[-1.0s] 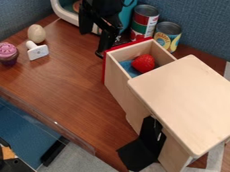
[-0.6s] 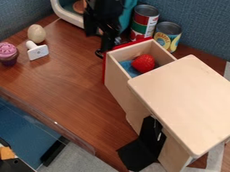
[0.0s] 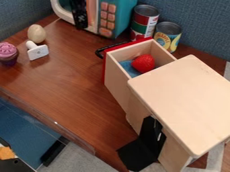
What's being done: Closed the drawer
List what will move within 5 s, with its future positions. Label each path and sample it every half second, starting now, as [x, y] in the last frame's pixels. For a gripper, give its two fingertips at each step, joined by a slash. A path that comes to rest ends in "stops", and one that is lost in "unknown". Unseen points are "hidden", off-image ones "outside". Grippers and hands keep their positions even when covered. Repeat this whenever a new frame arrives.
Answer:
wooden drawer with red front: [137, 69] [137, 69] [137, 69] [137, 69] [137, 69] [137, 69] [137, 69] [139, 73] [143, 79] [153, 88] [161, 97]
red toy strawberry: [143, 64] [143, 64] [143, 64] [143, 64] [143, 64] [143, 64] [144, 64] [146, 67] [151, 73] [158, 76] hidden
blue sponge: [135, 70] [135, 70] [135, 70] [135, 70] [135, 70] [136, 70] [136, 70] [138, 74] [143, 80] hidden hidden
black robot gripper: [82, 29]/[77, 14] [73, 24]/[80, 9] [73, 25]/[89, 12] [86, 31]/[103, 20] [94, 42]/[110, 33] [94, 46]/[111, 38] [98, 51]/[115, 42] [98, 59]/[115, 50] [96, 70]/[113, 61] [104, 77]/[122, 69] [107, 88]/[125, 80]

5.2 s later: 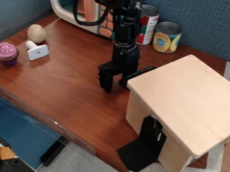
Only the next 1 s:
black robot gripper: [108, 92]/[126, 84] [89, 67]/[100, 56] [71, 41]/[73, 28]

